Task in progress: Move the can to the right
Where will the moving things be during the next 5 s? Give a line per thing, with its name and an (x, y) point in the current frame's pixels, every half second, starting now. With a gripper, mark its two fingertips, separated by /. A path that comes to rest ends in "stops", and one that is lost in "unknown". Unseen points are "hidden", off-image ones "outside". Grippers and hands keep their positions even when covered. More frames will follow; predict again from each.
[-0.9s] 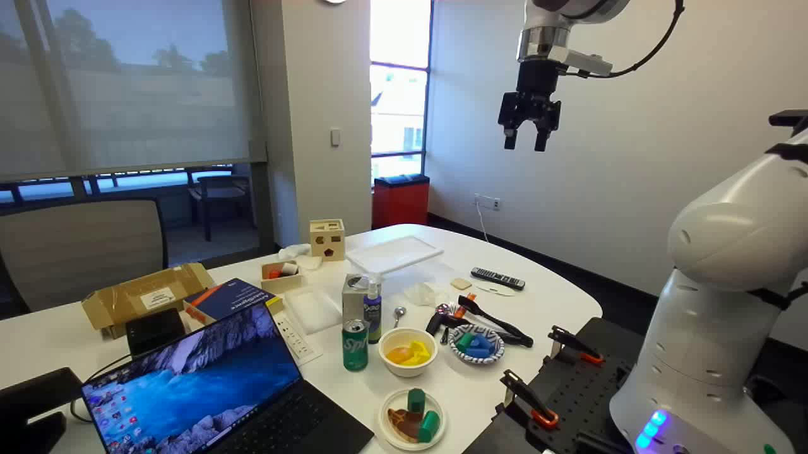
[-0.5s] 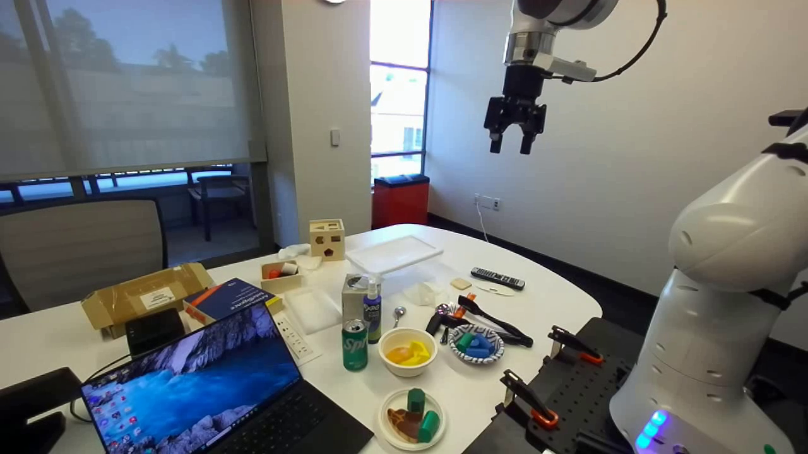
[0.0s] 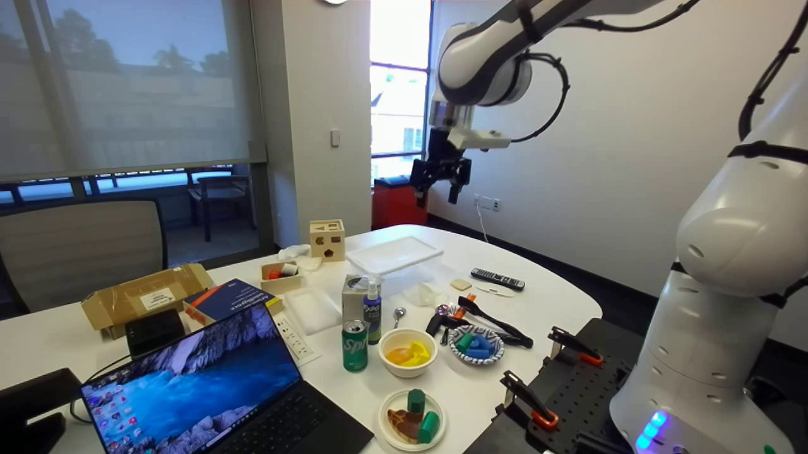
blue spray bottle: (372, 313) (372, 313) (372, 313) (372, 313) (372, 313) (372, 313) (374, 311) (390, 294) (429, 274) (461, 270) (472, 272)
gripper: (451, 202)/(422, 206) (406, 253)/(377, 259) (392, 268)/(364, 275) (390, 284)/(362, 293) (388, 292)/(361, 302) (385, 297)/(365, 304) (380, 299)/(364, 305) (394, 279)/(378, 283) (441, 258)/(425, 261) (474, 257)/(458, 258) (477, 262)/(461, 262)

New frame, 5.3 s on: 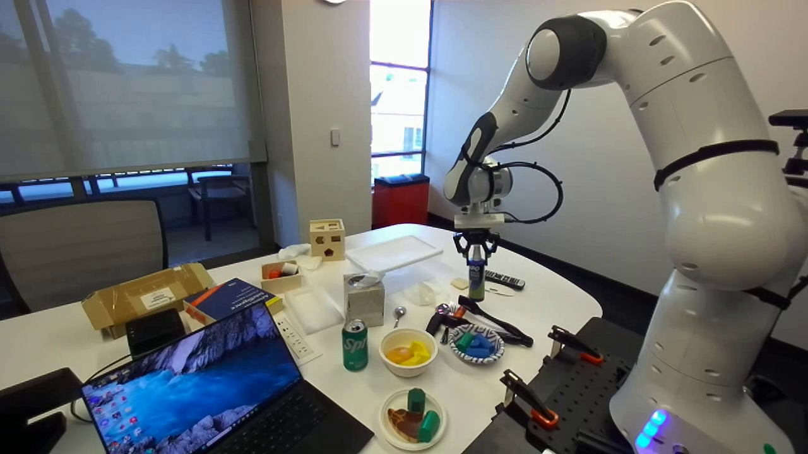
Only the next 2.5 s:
gripper: (485, 264)/(469, 265) (494, 268)/(478, 267) (495, 273)/(480, 271) (501, 271)/(476, 267) (503, 253)/(476, 251) (498, 220)/(470, 222)

